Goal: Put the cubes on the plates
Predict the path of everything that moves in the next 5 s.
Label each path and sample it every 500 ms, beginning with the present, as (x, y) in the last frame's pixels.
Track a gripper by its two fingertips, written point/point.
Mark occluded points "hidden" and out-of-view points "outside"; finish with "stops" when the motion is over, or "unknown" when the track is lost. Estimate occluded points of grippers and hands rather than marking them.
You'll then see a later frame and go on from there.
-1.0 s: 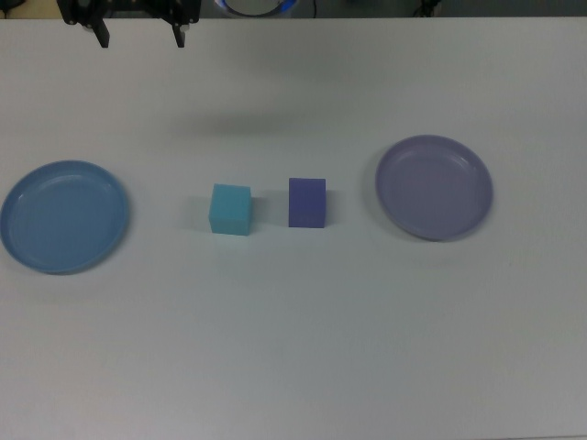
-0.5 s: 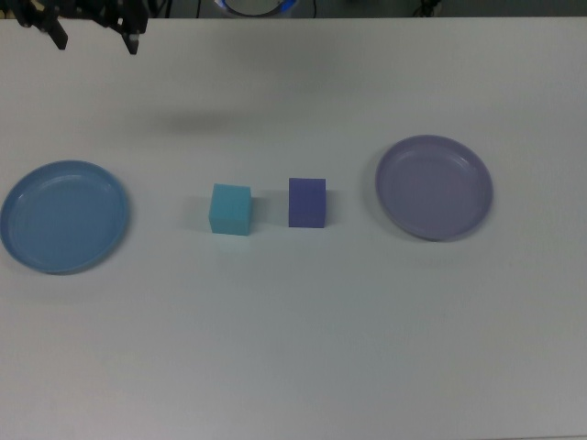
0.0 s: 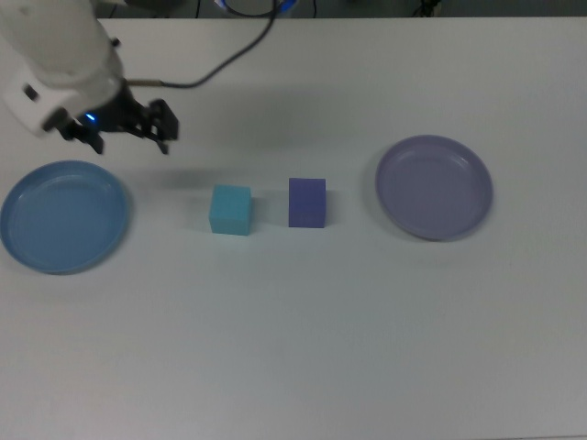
teal cube: (231, 209) (231, 209) (231, 209) (214, 205) (145, 185) (73, 174) (38, 192) (45, 198) (39, 206) stops
gripper: (106, 150)/(165, 150) (171, 167)/(227, 166) (206, 193)/(259, 195) (210, 201)/(245, 203) (137, 171)/(171, 179) (70, 154)/(99, 169) (36, 171)/(62, 187) (40, 173)/(74, 194) (68, 180)/(116, 203) (216, 174)/(273, 182) (305, 187)/(356, 194)

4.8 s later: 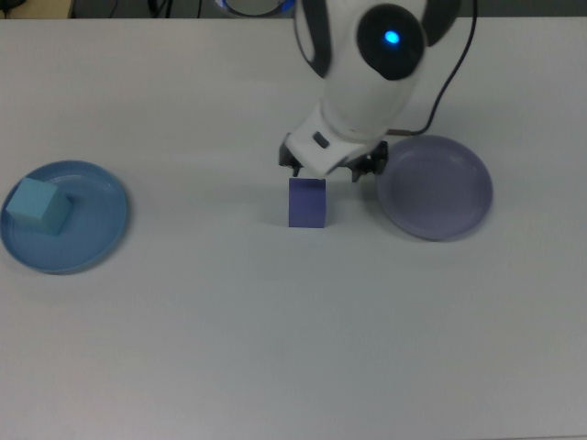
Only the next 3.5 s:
purple cube: (307, 203) (303, 205) (296, 207) (300, 200) (374, 178) (413, 180) (422, 188) (415, 192)
gripper: (298, 173)/(352, 177) (288, 192)/(340, 201) (260, 195)/(312, 206) (274, 203)/(307, 212) (353, 176)/(388, 182) (407, 174)/(440, 176) (403, 154)/(456, 159) (310, 73)/(375, 88)

